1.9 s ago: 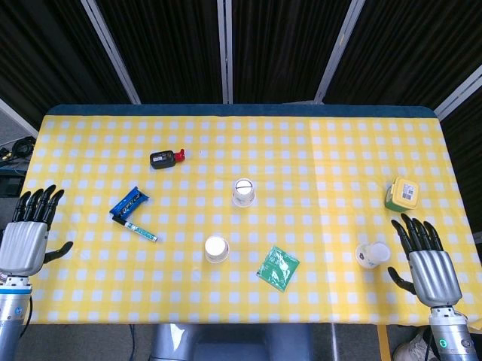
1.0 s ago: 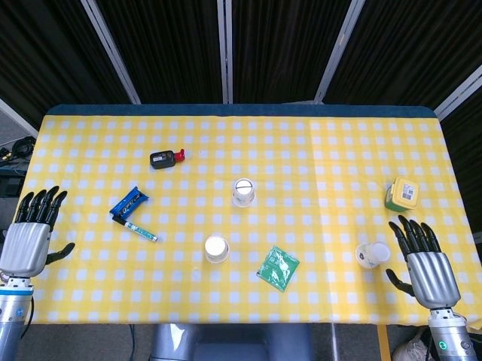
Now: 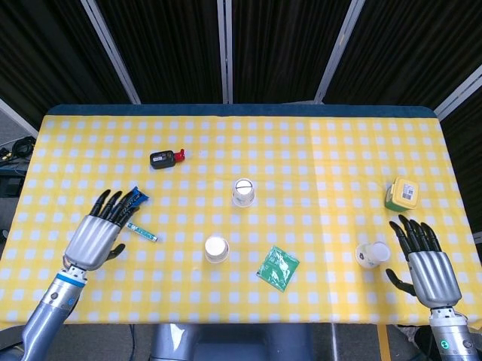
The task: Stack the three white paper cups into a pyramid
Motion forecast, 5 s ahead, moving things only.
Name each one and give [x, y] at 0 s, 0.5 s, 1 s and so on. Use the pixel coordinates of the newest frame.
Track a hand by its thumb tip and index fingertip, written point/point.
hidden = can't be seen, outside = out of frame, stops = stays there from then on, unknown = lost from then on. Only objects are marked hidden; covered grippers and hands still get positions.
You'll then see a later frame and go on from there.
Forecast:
white paper cup: [217, 249] [217, 249] [217, 249] [217, 247] [219, 229] [220, 202] [226, 188] [232, 190] stops
white paper cup with black line: [244, 193] [244, 193] [244, 193] [244, 193] [244, 193] [244, 193] [248, 193] [255, 194] stops
left robot hand: [123, 245]/[139, 208] [169, 250]/[191, 221] [196, 251]/[219, 230] [209, 247]/[228, 233] [210, 228]/[226, 212] [212, 202]/[228, 183] [218, 187]/[235, 168] [226, 189]/[244, 173] [224, 189]/[247, 165] [184, 197]/[203, 158] [128, 228]/[137, 184]
right robot hand: [387, 269]/[390, 222] [389, 268]/[394, 220] [393, 267]/[400, 218] [397, 264]/[405, 216] [400, 262]/[409, 214] [402, 259]/[412, 212] [403, 258]/[413, 211] [400, 260]/[409, 213] [399, 260]/[407, 213] [400, 263]/[408, 215] [393, 265]/[396, 227]

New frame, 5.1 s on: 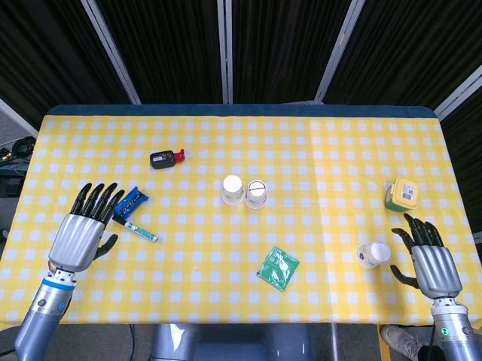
white paper cup: [373, 255] [373, 255] [373, 255] [373, 255] [368, 253] [357, 241] [327, 210] [279, 181] [245, 178] [240, 182] [244, 182]
left robot hand: [116, 235]/[123, 191] [109, 240]/[114, 195] [108, 238]/[112, 192] [108, 237]/[112, 191] [107, 237]/[111, 191] [106, 235]/[109, 189] [102, 229]/[104, 182] [102, 225]/[103, 177] stops
right robot hand: [392, 265]/[392, 230] [387, 274]/[385, 234] [385, 265]/[382, 233] [375, 267]/[371, 241] [370, 261]/[366, 242] [359, 251]/[355, 232] [329, 221]/[323, 202] [282, 193]/[273, 172] [246, 189]/[237, 167] [241, 192]/[231, 170] [245, 193]/[234, 168]

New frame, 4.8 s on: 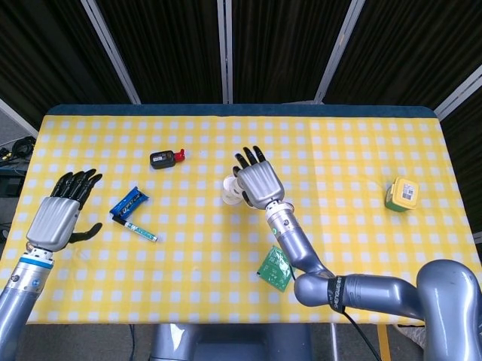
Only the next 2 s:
left robot hand: [101, 223]/[102, 174] [100, 223]/[101, 174] [98, 222]/[97, 173] [92, 226]/[91, 178] [89, 233]/[87, 185]
right robot hand: [244, 193]/[234, 171] [245, 193]/[233, 163] [266, 196]/[253, 160] [324, 218]/[318, 179] [369, 244]/[370, 204]

